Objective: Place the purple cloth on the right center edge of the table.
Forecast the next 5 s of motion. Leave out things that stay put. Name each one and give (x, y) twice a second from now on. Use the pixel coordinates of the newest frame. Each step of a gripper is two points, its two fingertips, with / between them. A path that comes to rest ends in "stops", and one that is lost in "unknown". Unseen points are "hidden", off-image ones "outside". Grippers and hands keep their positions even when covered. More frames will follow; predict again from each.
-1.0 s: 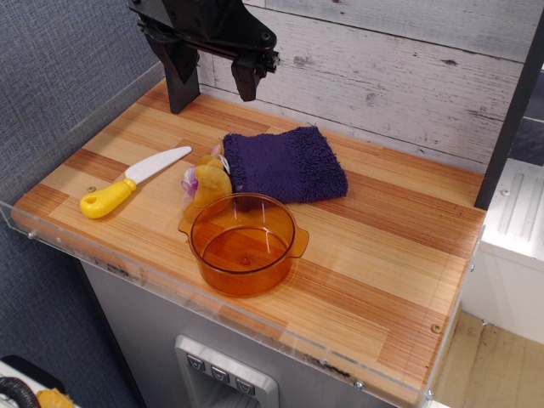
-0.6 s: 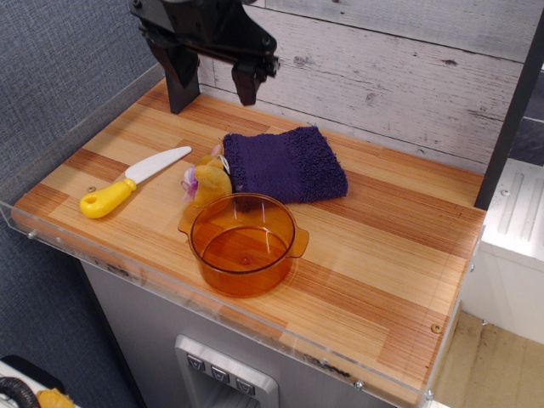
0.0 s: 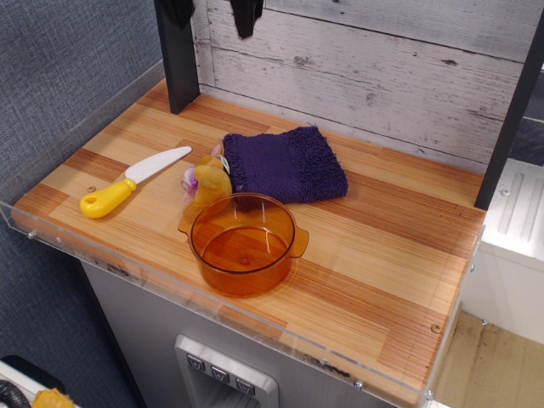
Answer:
purple cloth: (286, 167) (286, 167) (286, 167) (289, 166) (295, 165) (301, 163) (334, 182) (373, 206) (406, 231) (406, 231) (403, 236)
yellow and pink plush toy: (208, 181) (208, 181) (208, 181) (211, 181) (215, 181) (219, 180) stops
black robot gripper: (181, 26)/(245, 37) (190, 42)/(249, 56) (226, 73)/(283, 88) (246, 105)/(300, 121) (249, 126)/(299, 143) (252, 147)/(298, 165) (289, 162)/(330, 187) (333, 176)/(368, 210) (372, 195)/(402, 233) (371, 195)/(401, 233) (367, 173)/(400, 212)

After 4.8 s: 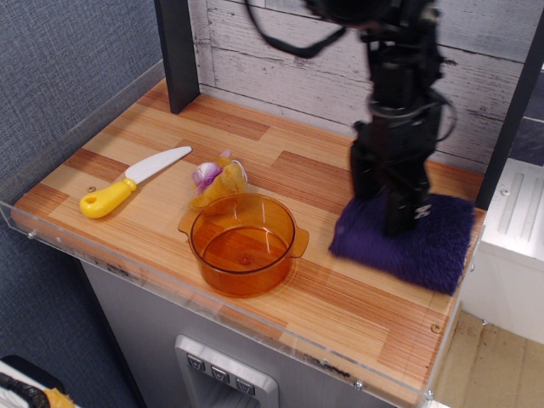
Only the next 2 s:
black robot gripper: (366, 198)/(394, 235) (370, 136)/(407, 176) (375, 101)/(417, 142) (381, 106)/(424, 148) (388, 111)/(430, 153)

